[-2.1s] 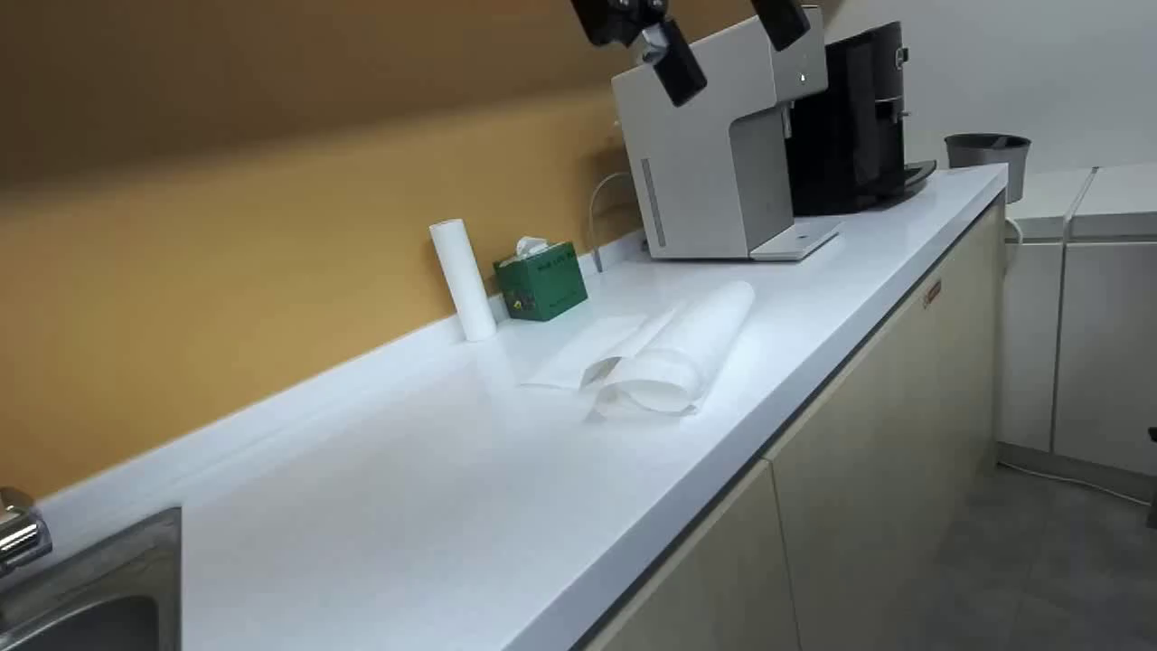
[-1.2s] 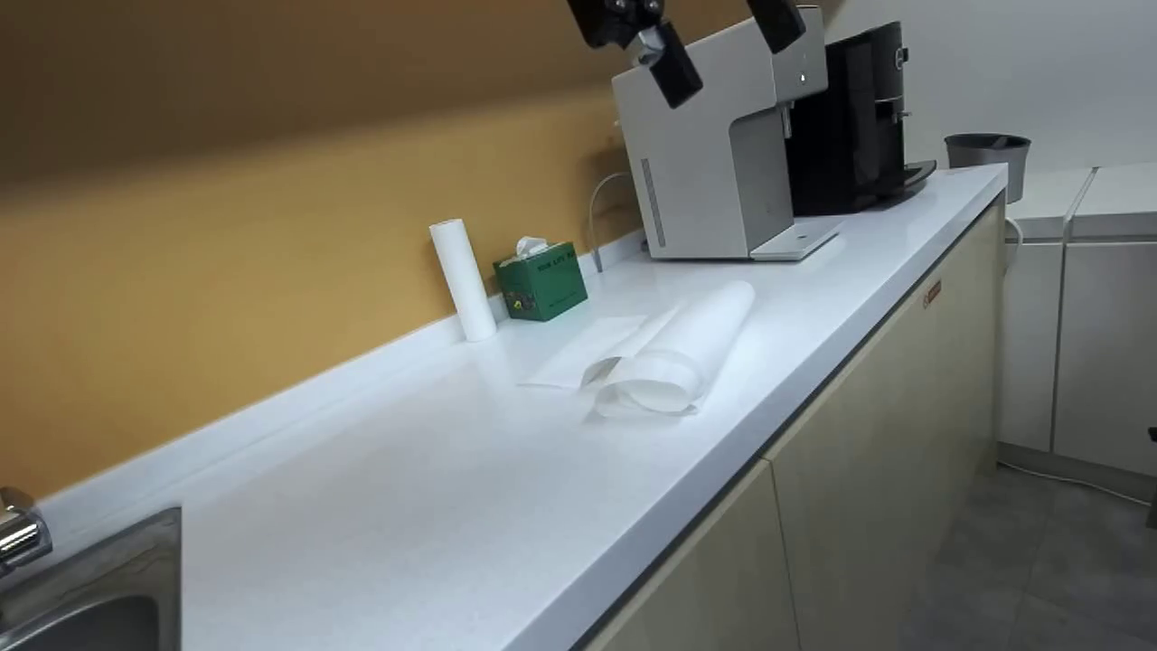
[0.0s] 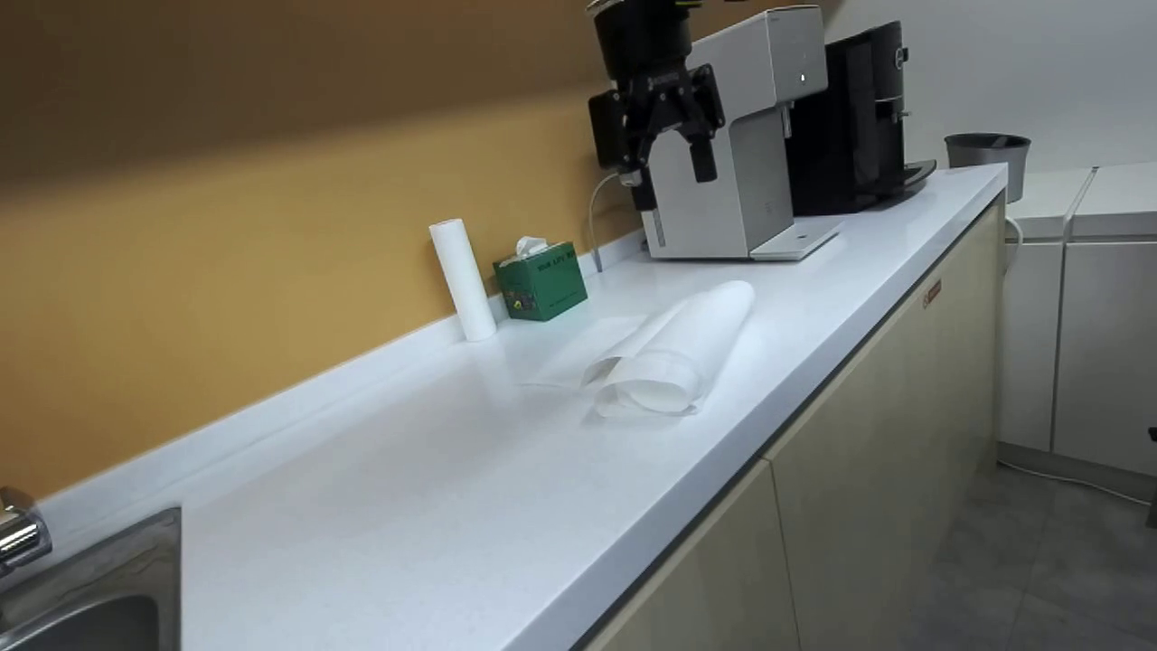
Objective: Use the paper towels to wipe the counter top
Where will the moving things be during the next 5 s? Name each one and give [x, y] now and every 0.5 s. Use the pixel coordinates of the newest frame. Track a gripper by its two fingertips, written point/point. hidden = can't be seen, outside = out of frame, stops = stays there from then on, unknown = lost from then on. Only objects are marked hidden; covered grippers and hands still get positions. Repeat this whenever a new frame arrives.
gripper: [702, 181]/[649, 209] [703, 218]/[662, 248] [703, 275]/[667, 307] [708, 311]/[674, 345] [704, 337]/[683, 359] [697, 355]/[694, 358] [691, 349]/[678, 361] [688, 304]/[679, 313] [696, 310]/[695, 310] [690, 339]/[690, 339] [690, 355]/[690, 355]

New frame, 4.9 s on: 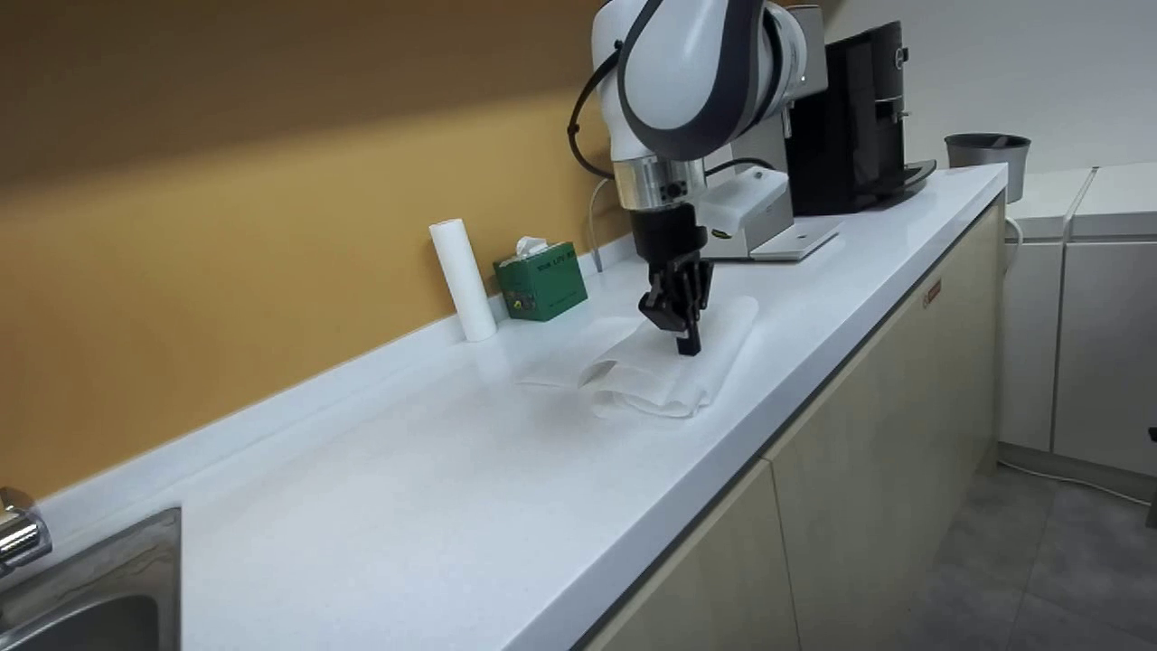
white paper towels: [660, 358] [657, 357] [649, 355] [623, 351] [596, 347] [572, 345] [578, 347] [649, 341] [680, 347] [684, 361] [620, 401]
gripper: [689, 351]/[689, 351] [688, 365]/[688, 365] [687, 366]/[686, 366] [679, 364]/[678, 364] [636, 360]/[636, 360] [591, 361]/[591, 361] [599, 363]/[598, 363] [668, 357]/[668, 357] [753, 350]/[753, 351] [724, 367]/[724, 367] [648, 423]/[647, 423]

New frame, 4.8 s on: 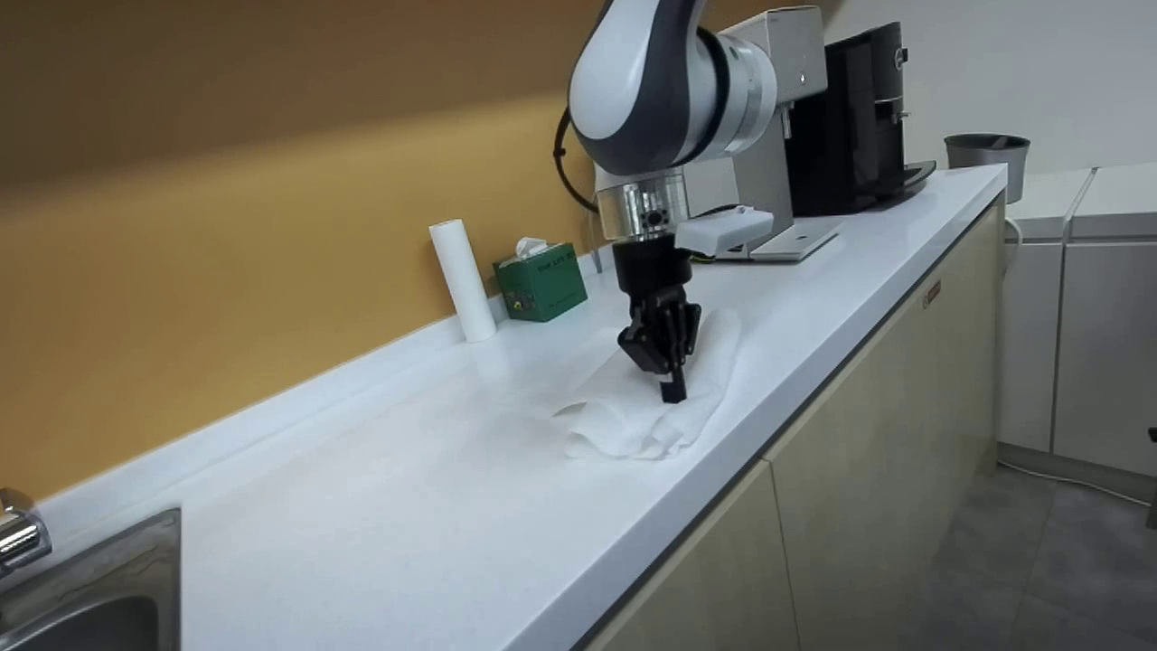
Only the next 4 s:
white paper towels: [644, 387] [589, 415] [613, 354] [686, 302] [709, 306] [721, 318] [701, 342] stops
gripper: [676, 400]/[675, 400] [625, 428]/[625, 428] [636, 370]/[635, 370] [702, 311]/[702, 311] [746, 299]/[746, 300] [736, 334]/[736, 335] [726, 354]/[725, 354] [731, 352]/[712, 364] [715, 315]/[675, 339]

